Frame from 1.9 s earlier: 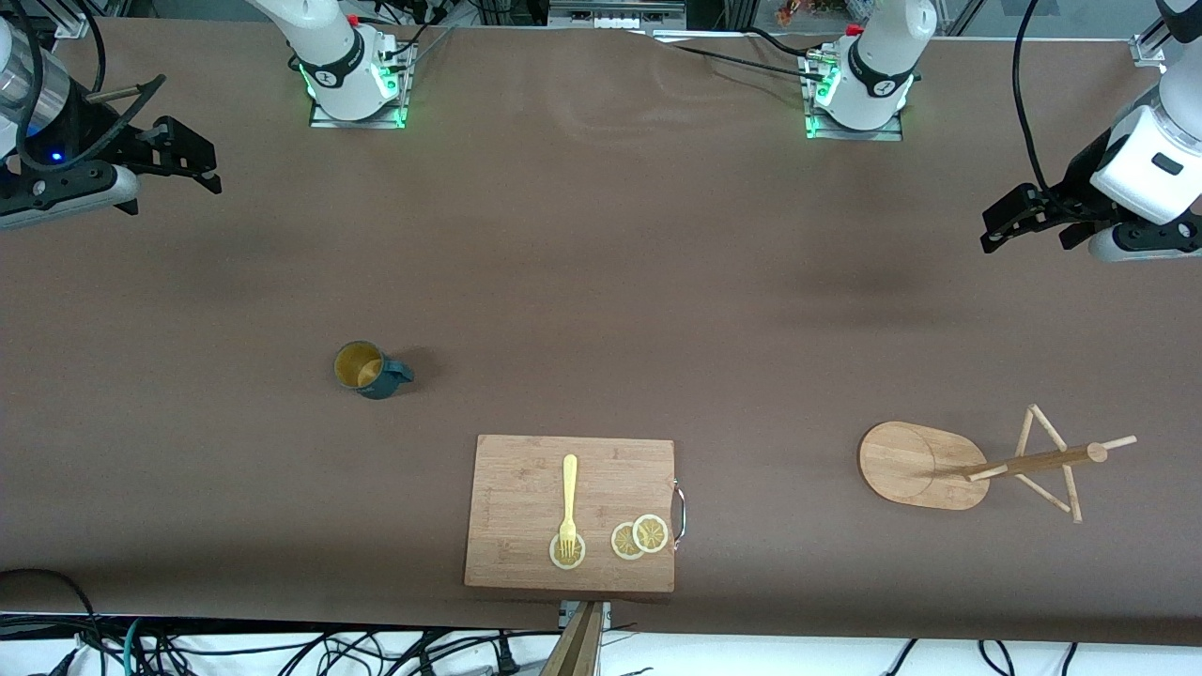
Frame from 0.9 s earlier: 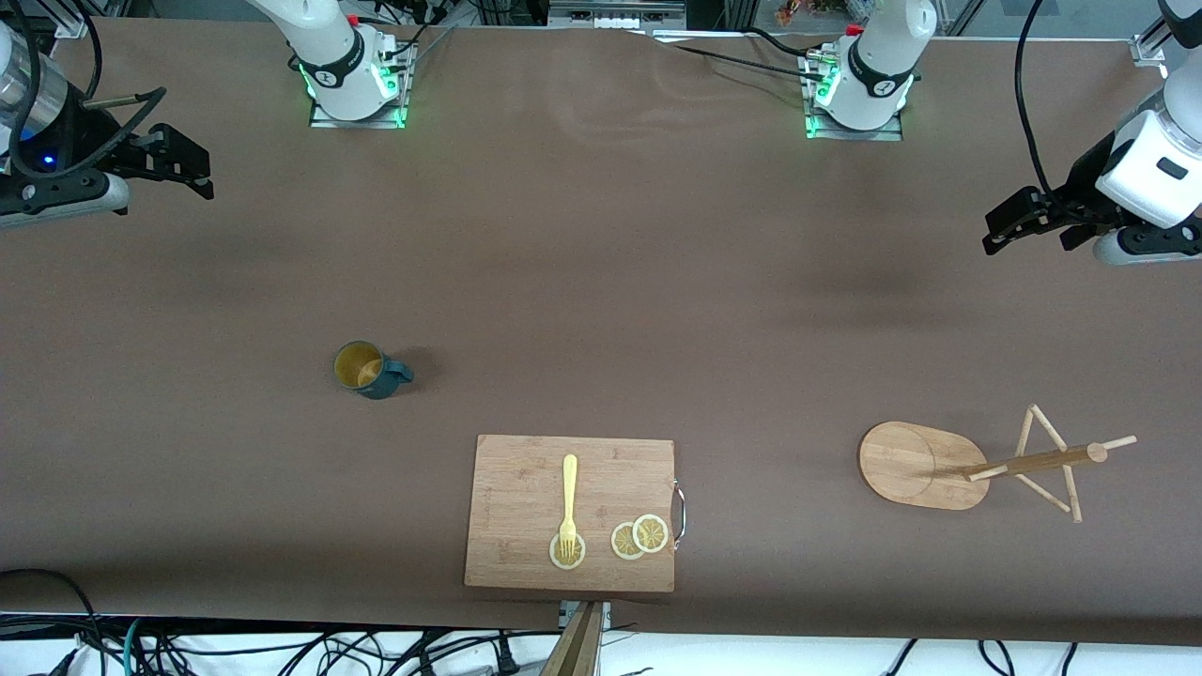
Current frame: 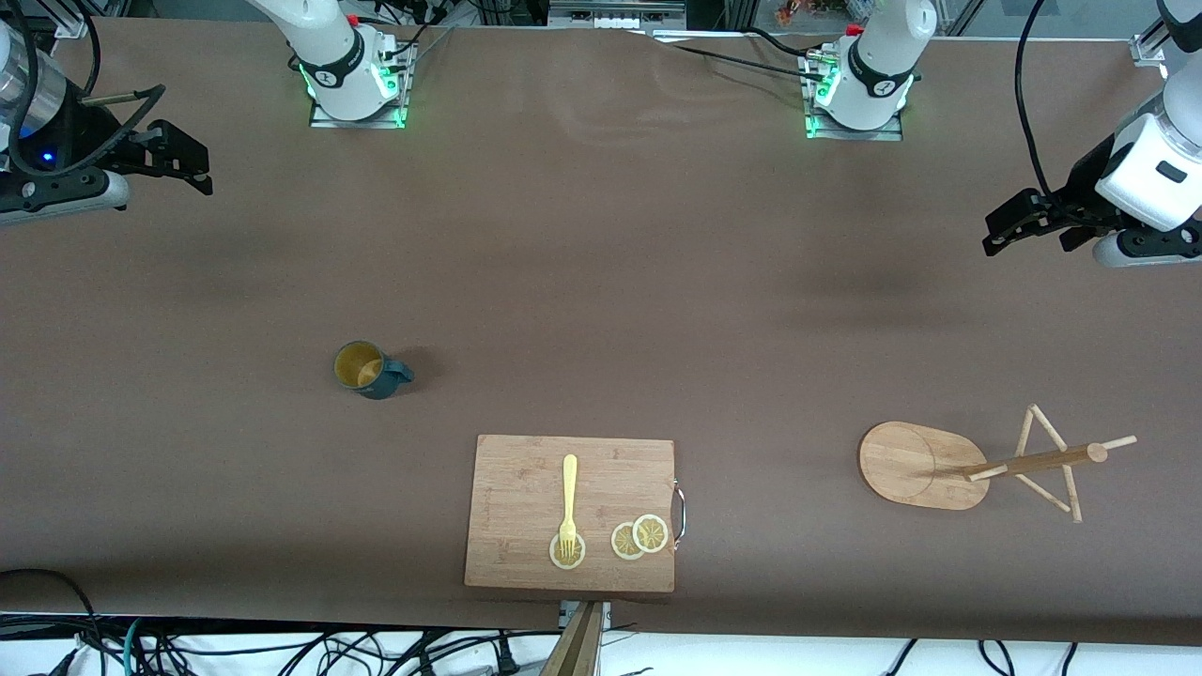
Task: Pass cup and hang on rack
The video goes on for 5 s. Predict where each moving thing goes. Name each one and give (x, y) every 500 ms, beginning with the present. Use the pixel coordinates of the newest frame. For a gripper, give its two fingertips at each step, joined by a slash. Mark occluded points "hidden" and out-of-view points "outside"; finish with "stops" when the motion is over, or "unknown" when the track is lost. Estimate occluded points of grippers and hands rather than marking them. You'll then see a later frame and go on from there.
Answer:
teal cup with yellow inside: (370, 370) (370, 370) (370, 370) (370, 370) (370, 370) (370, 370) (377, 369) (430, 365) (512, 351) (624, 316) (686, 282)
robot's right gripper: (128, 203)/(206, 189) (128, 201)/(206, 188) (135, 206)/(212, 193) (237, 325)/(299, 316) (291, 362)/(345, 353) (308, 365)/(356, 358) (337, 367)/(348, 365) (363, 375)/(365, 374) (478, 346)/(480, 346) (608, 302)/(611, 302) (659, 272)/(661, 272)

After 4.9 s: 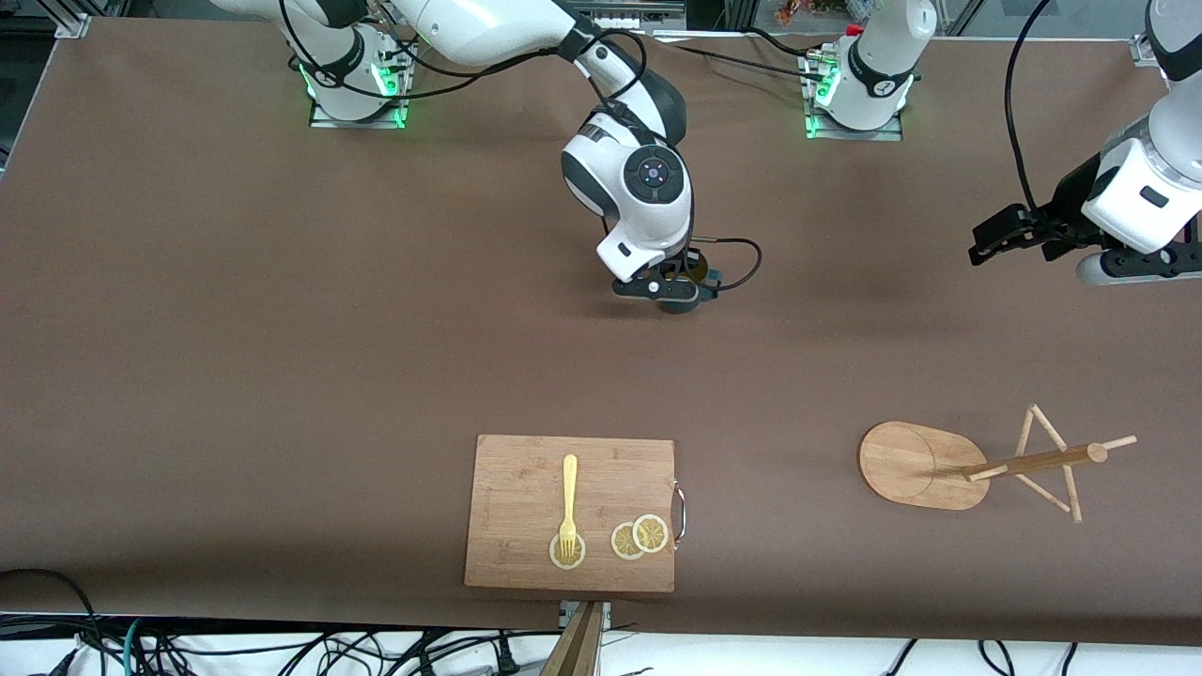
teal cup with yellow inside: (686, 282) (686, 282) (686, 282) (686, 282) (686, 282) (686, 282) (686, 282) (679, 280) (688, 277) (777, 283) (887, 292)
robot's left gripper: (974, 258)/(1041, 253) (939, 271)/(1003, 269) (910, 246)/(965, 271) (856, 228)/(881, 272) (796, 230)/(799, 284) (727, 245)/(723, 295) (708, 267)/(701, 313) (698, 281)/(695, 297) (704, 277)/(702, 287) (792, 271)/(789, 283) (918, 262)/(914, 273)
robot's right gripper: (658, 273)/(660, 274) (657, 270)/(665, 271) (643, 272)/(673, 274) (524, 302)/(584, 306) (394, 318)/(457, 328) (237, 254)/(306, 256) (190, 215)/(260, 215) (178, 197)/(251, 195) (170, 200)/(244, 195) stops

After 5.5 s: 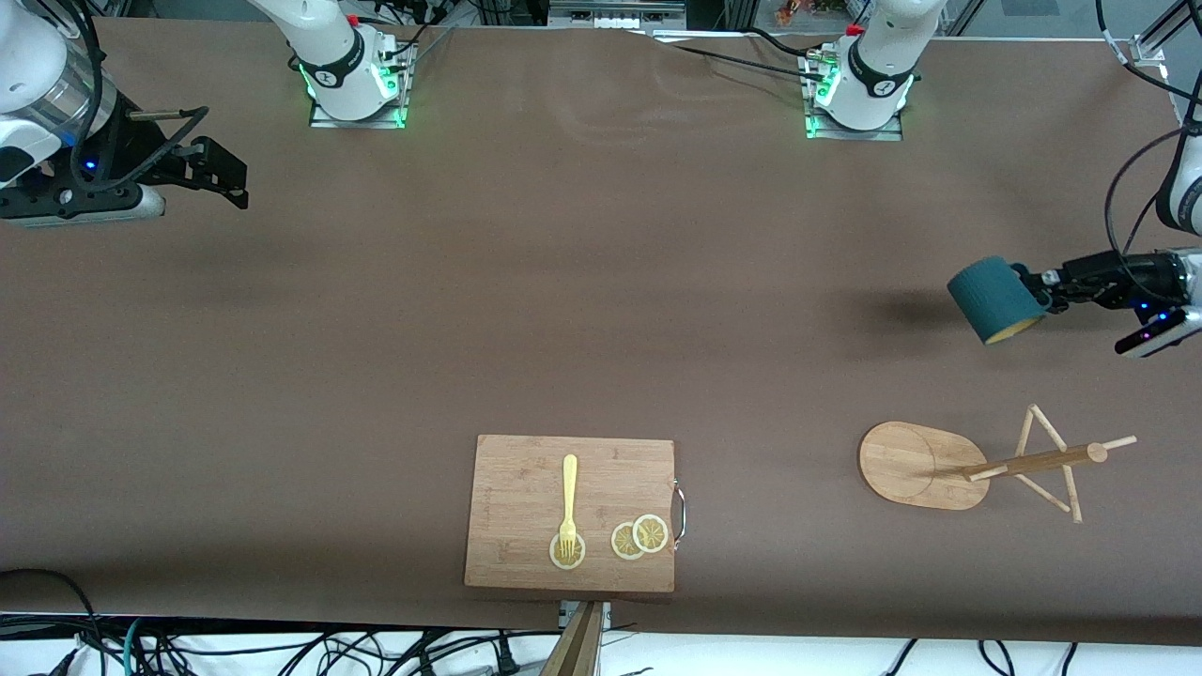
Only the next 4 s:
teal cup with yellow inside: (997, 300) (1004, 354) (1026, 389) (1029, 413) stops
robot's left gripper: (1022, 283)/(1013, 289) (1027, 336)/(1016, 339) (1051, 371)/(1039, 372) (1053, 392)/(1041, 392) (1066, 385)/(1033, 384) (1092, 352)/(1085, 357) (1057, 328)/(1108, 342) (936, 324)/(1006, 338) (964, 308)/(1043, 321)

